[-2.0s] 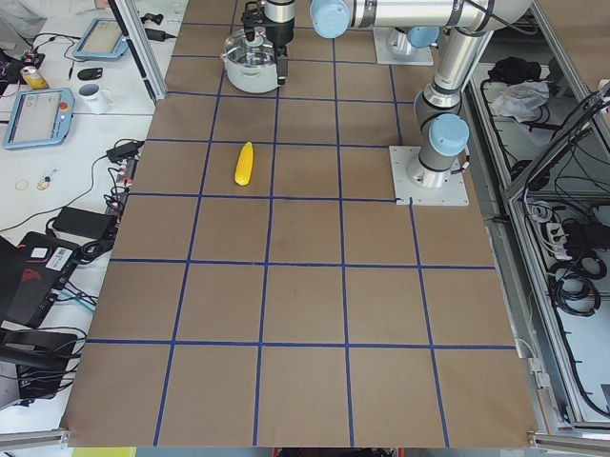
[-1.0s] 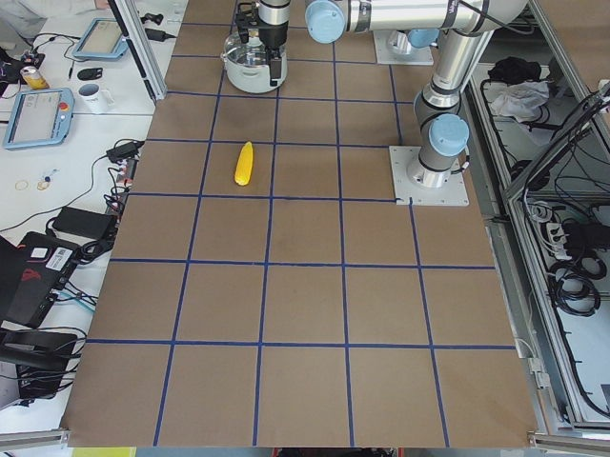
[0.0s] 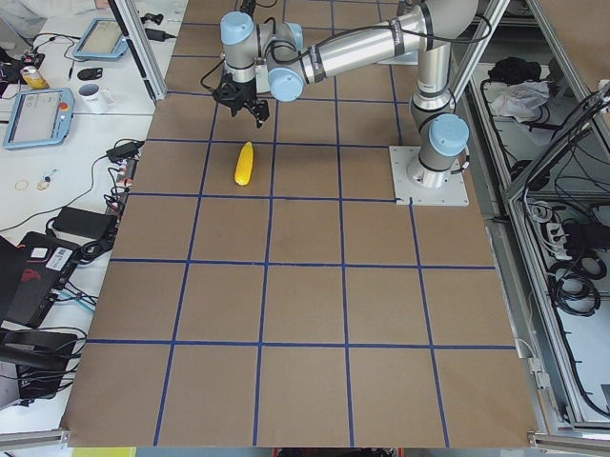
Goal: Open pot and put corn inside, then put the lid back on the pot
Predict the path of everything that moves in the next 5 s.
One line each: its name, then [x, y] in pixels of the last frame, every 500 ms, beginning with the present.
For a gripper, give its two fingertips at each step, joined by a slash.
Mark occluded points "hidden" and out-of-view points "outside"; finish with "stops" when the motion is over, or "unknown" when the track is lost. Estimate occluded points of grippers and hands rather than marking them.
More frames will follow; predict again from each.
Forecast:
yellow corn cob: [244, 164] [244, 164] [244, 164] [244, 164] [244, 164] [242, 164] [241, 164] [239, 149] [237, 111] [238, 80] [242, 57]
glass pot lid: [254, 46] [254, 46] [254, 46] [254, 46] [254, 45] [254, 32] [254, 18] [254, 10] hidden hidden hidden
robot's left gripper: [259, 127]/[236, 117] [262, 146]/[240, 140] [262, 157]/[239, 154] [256, 160]/[232, 158] [256, 164]/[233, 162] [256, 168]/[233, 167] [251, 169]/[240, 168] [246, 155]/[234, 154] [242, 118]/[232, 115] [244, 75]/[236, 71] [249, 53]/[242, 47]
robot's right gripper: [244, 36]/[248, 26] [245, 42]/[251, 31] [249, 47]/[255, 36] [251, 47]/[254, 39] [251, 46]/[254, 40] [252, 43]/[255, 36] [251, 27]/[253, 20] outside outside stops

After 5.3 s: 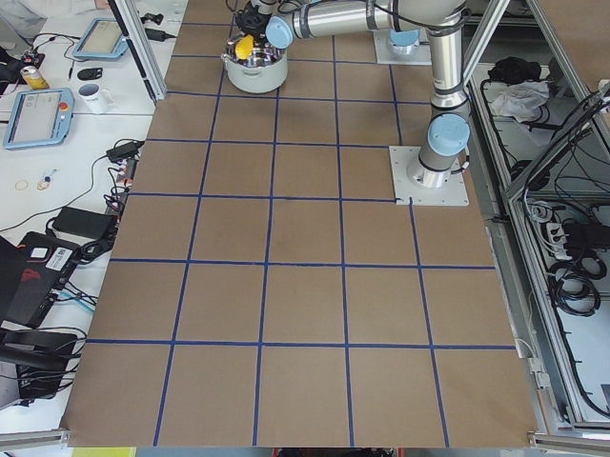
yellow corn cob: [245, 46] [245, 46] [246, 48] [248, 53] [250, 57] stops
robot's left gripper: [251, 50]/[244, 44] [249, 46]/[242, 41] [251, 51]/[244, 46] [252, 51]/[245, 46] [258, 47]/[243, 40] [258, 41]/[242, 30] [248, 45]/[234, 25] [238, 68]/[230, 46] [241, 80]/[238, 61] [247, 71]/[245, 52] [253, 73]/[251, 54]
robot's right gripper: outside outside outside outside outside outside outside outside [240, 23]/[243, 16] [244, 35]/[247, 28] [248, 39]/[252, 32]

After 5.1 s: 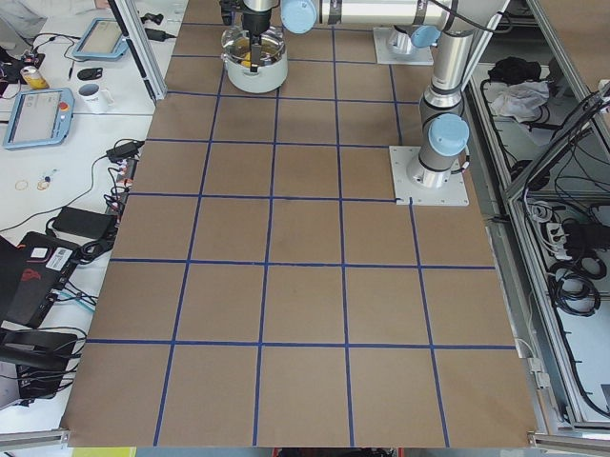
robot's left gripper: [254, 73]/[252, 55] [254, 72]/[254, 54] [253, 72]/[253, 54] [253, 70]/[254, 52] [254, 70]/[254, 52] [256, 83]/[257, 65] stops
robot's right gripper: [249, 39]/[252, 32] [250, 41]/[253, 34] [251, 42]/[254, 35] [251, 43]/[254, 36] [250, 44]/[254, 36] [249, 44]/[255, 33] [251, 44]/[254, 37] [252, 44]/[256, 37] [251, 44]/[256, 35] [249, 29]/[253, 16] outside

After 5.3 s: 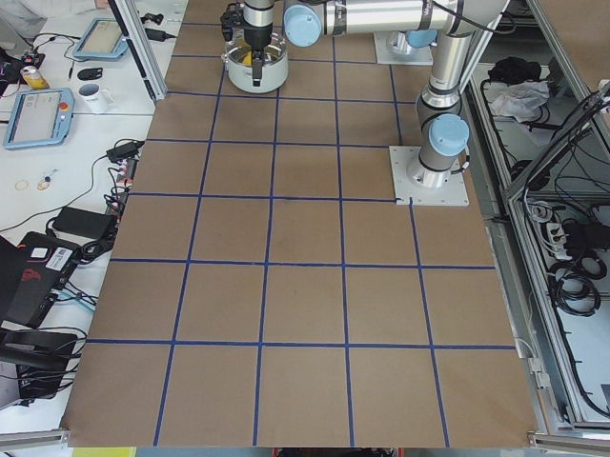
robot's left gripper: [257, 87]/[257, 68] [257, 87]/[257, 68] [257, 86]/[257, 68] [262, 81]/[262, 63] [270, 78]/[269, 60] stops

